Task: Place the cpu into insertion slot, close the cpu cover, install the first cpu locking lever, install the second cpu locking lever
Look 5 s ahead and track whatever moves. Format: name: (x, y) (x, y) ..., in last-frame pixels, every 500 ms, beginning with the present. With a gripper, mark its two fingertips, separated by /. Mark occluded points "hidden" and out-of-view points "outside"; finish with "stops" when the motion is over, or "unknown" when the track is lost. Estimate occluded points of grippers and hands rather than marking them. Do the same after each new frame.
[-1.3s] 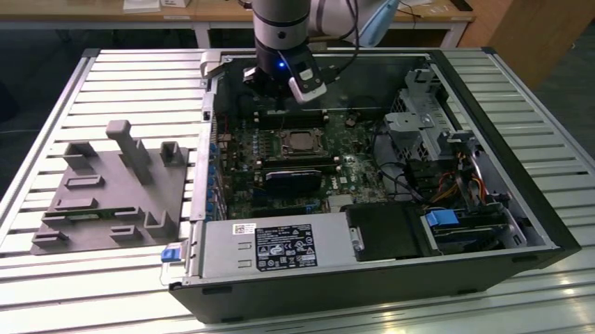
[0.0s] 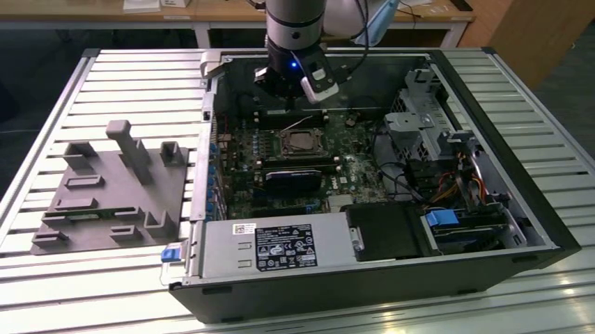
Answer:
gripper: (290, 110)/(290, 110) (293, 111)/(293, 111) (296, 111)/(296, 111) (300, 112)/(300, 112) (302, 113)/(302, 113) (303, 115)/(303, 115) (303, 117)/(303, 117) (303, 119)/(303, 119) stops

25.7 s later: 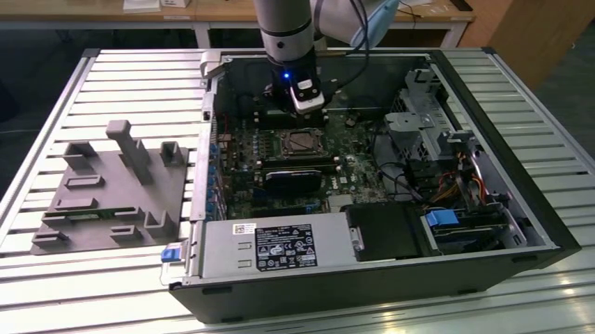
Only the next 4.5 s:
gripper: (303, 128)/(303, 128) (302, 128)/(302, 128) (301, 130)/(301, 130) (302, 131)/(302, 131) (303, 133)/(303, 133) (303, 135)/(303, 135) (304, 138)/(303, 138) stops

